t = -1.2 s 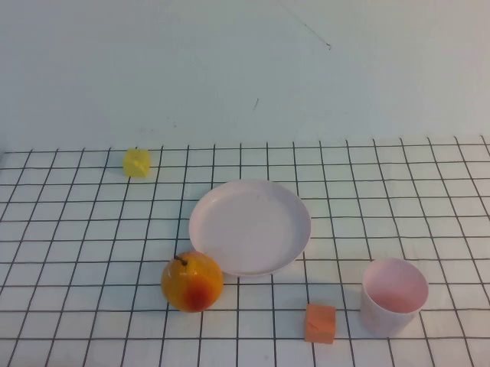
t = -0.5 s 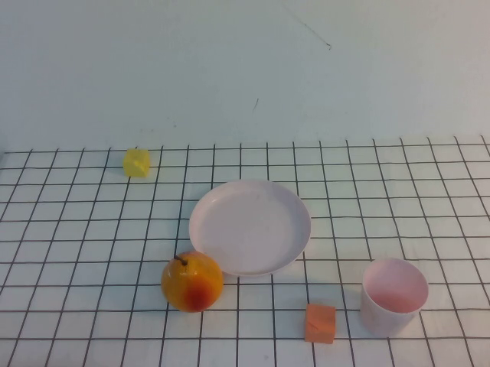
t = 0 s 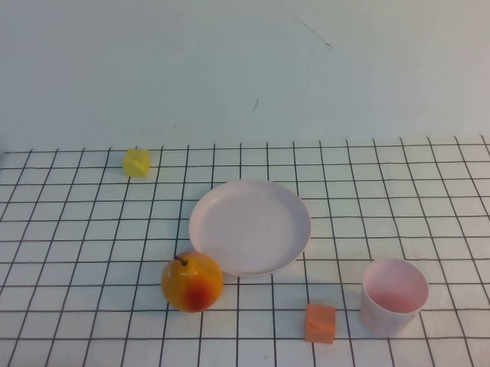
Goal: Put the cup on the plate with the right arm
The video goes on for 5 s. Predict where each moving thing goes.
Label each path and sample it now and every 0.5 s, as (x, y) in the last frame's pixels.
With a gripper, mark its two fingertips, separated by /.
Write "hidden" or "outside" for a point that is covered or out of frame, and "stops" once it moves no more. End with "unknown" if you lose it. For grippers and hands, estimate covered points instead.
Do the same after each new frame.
pink cup: (394, 297) (394, 297) (394, 297) (394, 297) (394, 297) (394, 297) (394, 297) (394, 297) (384, 290) (331, 254) (278, 219)
robot's right gripper: outside outside outside outside outside outside (448, 244)/(470, 236) (400, 276)/(417, 255) (400, 280)/(404, 274) (353, 194)/(354, 193) (257, 180)/(257, 179)

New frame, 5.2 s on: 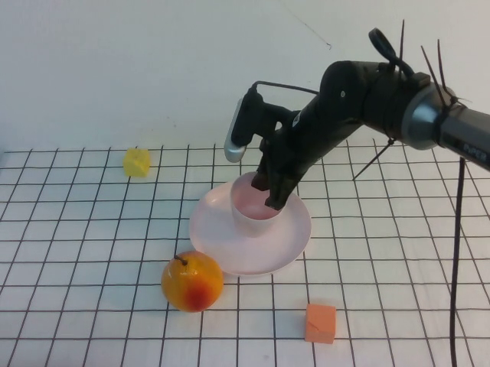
robot's right gripper: (258, 184)/(259, 182) (256, 187)/(257, 186) (263, 183)/(268, 175) (258, 159)/(265, 146) (381, 35)/(382, 30) outside outside outside outside outside outside

